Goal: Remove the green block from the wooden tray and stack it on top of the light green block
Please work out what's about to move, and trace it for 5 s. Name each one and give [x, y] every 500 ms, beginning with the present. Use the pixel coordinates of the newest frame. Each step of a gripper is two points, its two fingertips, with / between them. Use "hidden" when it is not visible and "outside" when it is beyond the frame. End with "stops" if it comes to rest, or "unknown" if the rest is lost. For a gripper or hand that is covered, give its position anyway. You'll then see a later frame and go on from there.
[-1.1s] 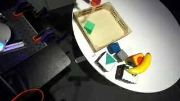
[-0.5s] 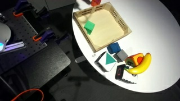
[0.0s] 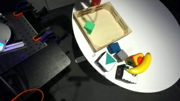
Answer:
green block: [89, 27] [89, 27] [89, 27] [89, 27] [89, 27] [89, 27] [89, 27] [89, 27] [89, 26] [91, 24] [93, 18]
black robot gripper: outside outside outside outside [86, 1]/[97, 8] [85, 8]/[96, 19] [83, 15]/[94, 26] [83, 20]/[92, 30] [84, 22]/[92, 30] [87, 20]/[94, 27] [90, 15]/[97, 22]

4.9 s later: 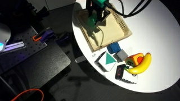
green block: [92, 22] [96, 10] [101, 0] hidden hidden hidden hidden hidden hidden hidden hidden
black robot gripper: [89, 18]/[95, 25] [93, 6]/[100, 13] outside outside outside outside outside outside outside outside outside

